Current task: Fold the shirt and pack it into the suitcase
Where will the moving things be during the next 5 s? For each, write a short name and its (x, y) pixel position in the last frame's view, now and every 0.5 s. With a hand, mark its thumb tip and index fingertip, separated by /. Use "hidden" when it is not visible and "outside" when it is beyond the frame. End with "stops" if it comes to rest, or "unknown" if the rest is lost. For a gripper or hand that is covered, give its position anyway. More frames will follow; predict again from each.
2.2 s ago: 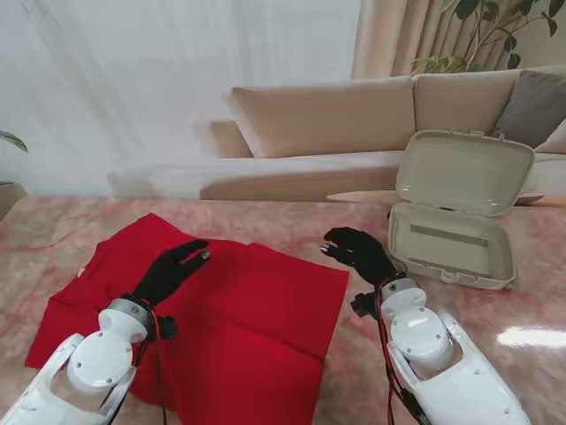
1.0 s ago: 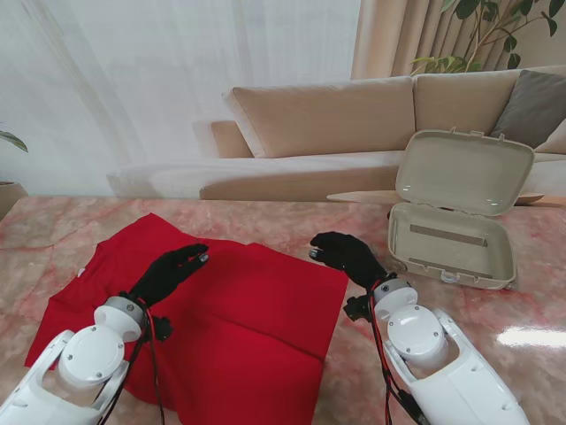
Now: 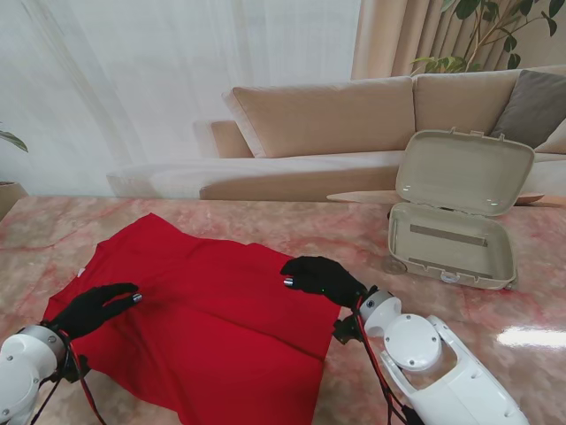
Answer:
red shirt: (200, 322) (200, 322) (200, 322) (209, 322) (219, 322) (225, 321) (228, 321) stops
left hand: (141, 297)/(138, 288) (141, 306)/(138, 298) (141, 316)/(137, 308) (152, 323)/(148, 314) (164, 330)/(159, 320) (172, 334)/(167, 323) (177, 336)/(173, 324) (180, 319)/(179, 303) (179, 283)/(178, 256) (167, 266)/(165, 238) (167, 259)/(165, 230)
right hand: (285, 282)/(281, 273) (287, 284)/(286, 278) (290, 287)/(291, 283) (295, 276)/(297, 273) (300, 265)/(304, 261) (306, 262)/(311, 258) (313, 265)/(317, 260) (316, 270)/(320, 262) (315, 264)/(317, 249) (309, 252)/(312, 232) (306, 248)/(310, 229)

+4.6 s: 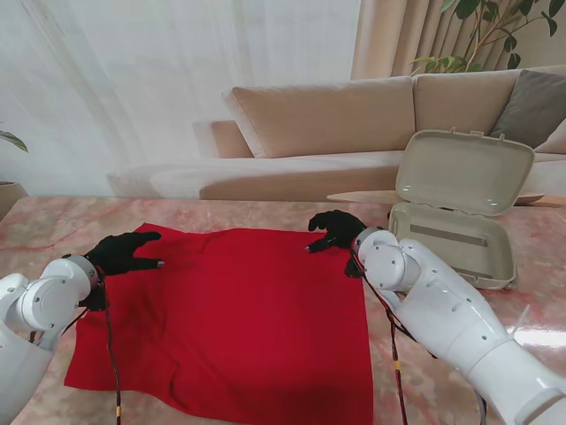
left hand: (164, 264)/(161, 236) (168, 257)/(166, 229) (173, 250)/(171, 222) (178, 249)/(178, 221) (182, 251)/(184, 223) (178, 252)/(181, 226) (174, 248)/(177, 223) (172, 248)/(176, 221) (171, 251)/(174, 227) (170, 251)/(172, 229) (165, 252)/(171, 233)
right hand: (307, 249)/(310, 228) (306, 248)/(310, 229) (305, 247)/(310, 230) (306, 248)/(312, 232) (309, 250)/(314, 234) (310, 250)/(314, 233) (310, 249)/(315, 233) (310, 249)/(316, 233) (312, 248)/(317, 233) (315, 250)/(318, 236) (322, 252)/(320, 238)

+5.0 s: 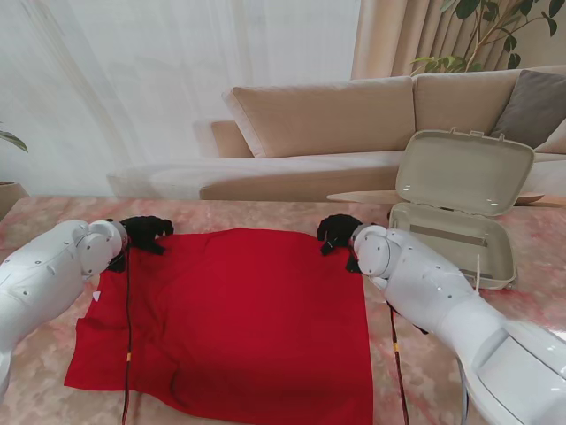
red shirt: (230, 321) (230, 321) (230, 321) (229, 321) (227, 307) (229, 299) (230, 308) (231, 315) (232, 323) (230, 331) (229, 335)
left hand: (165, 252)/(171, 233) (162, 255)/(171, 236) (159, 257)/(166, 237) (157, 247)/(164, 228) (157, 226)/(162, 208) (156, 221)/(162, 203) (143, 241)/(149, 224) (136, 260)/(142, 243) (129, 278)/(135, 261) (118, 292)/(127, 273) (111, 309)/(122, 290)
right hand: (322, 252)/(320, 238) (332, 254)/(325, 241) (334, 254)/(325, 241) (332, 243)/(323, 230) (334, 228)/(325, 215) (342, 220)/(332, 204) (351, 228)/(344, 216) (355, 242)/(348, 229) (358, 257)/(351, 244) (361, 279)/(353, 267) (360, 304)/(352, 291)

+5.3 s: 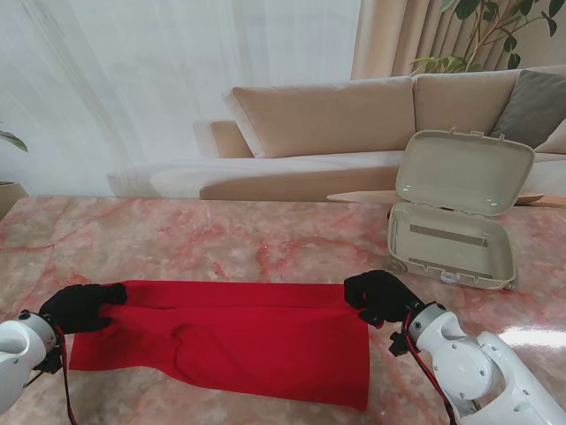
red shirt: (229, 336) (229, 336) (229, 336) (229, 336) (229, 336) (229, 336) (230, 336) (236, 335) (241, 334) (253, 333) (256, 333)
left hand: (111, 321)/(123, 301) (109, 330)/(121, 310) (106, 340)/(119, 319) (102, 346)/(115, 324) (98, 343)/(108, 321) (101, 335)/(105, 318) (120, 335)/(120, 321) (132, 334)/(131, 322) (144, 334)/(141, 323) (154, 334)/(152, 323) (153, 335)/(151, 325)
right hand: (359, 316)/(352, 304) (360, 331)/(353, 319) (362, 346)/(353, 335) (366, 361)/(359, 349) (370, 355)/(363, 343) (359, 340)/(354, 328) (349, 335)/(346, 322) (349, 339)/(346, 328) (350, 344)/(347, 333) (367, 338)/(364, 327) (376, 330)/(379, 319)

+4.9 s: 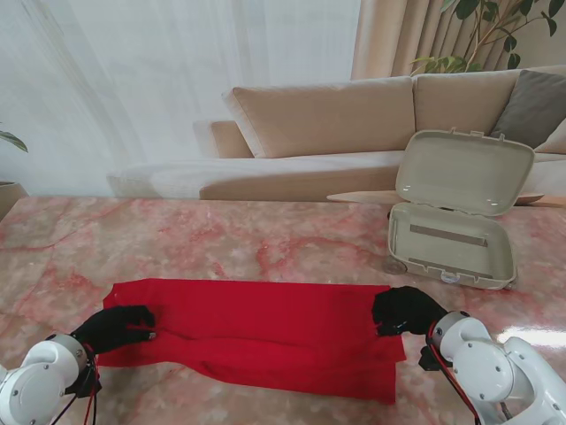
left hand: (155, 335)/(153, 325) (143, 336)/(141, 325) (140, 341)/(139, 329) (141, 341)/(141, 330) (144, 340)/(143, 329) stops
right hand: (377, 332)/(376, 321) (375, 319)/(392, 312) (373, 328)/(396, 319) (369, 329)/(394, 322) (363, 327)/(391, 329) (368, 326)/(395, 326) (375, 320)/(401, 315) (372, 317)/(401, 316) (365, 320)/(391, 328) (367, 324)/(384, 324) (369, 326)/(378, 317)

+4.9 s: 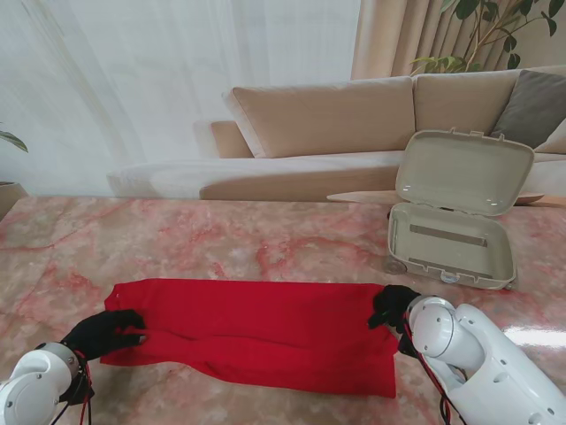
red shirt: (256, 332) (256, 332) (256, 331) (256, 328) (267, 322) (275, 315) (275, 309) (271, 309) (261, 310) (252, 311) (243, 312)
left hand: (145, 337)/(144, 328) (146, 338)/(145, 328) (143, 339)/(142, 329) (140, 339)/(139, 329) (150, 337)/(150, 326) (163, 335)/(163, 323) (176, 332)/(177, 320) (186, 329)/(187, 317) (191, 326)/(192, 315) (196, 324)/(197, 313) (195, 325)/(198, 313)
right hand: (369, 326)/(378, 317) (370, 329)/(377, 317) (371, 322)/(377, 309) (370, 306)/(376, 291) (367, 289)/(374, 273) (357, 267)/(365, 251) (335, 249)/(345, 233) (304, 250)/(316, 233) (268, 260)/(278, 242) (231, 271)/(240, 252) (211, 273)/(219, 254)

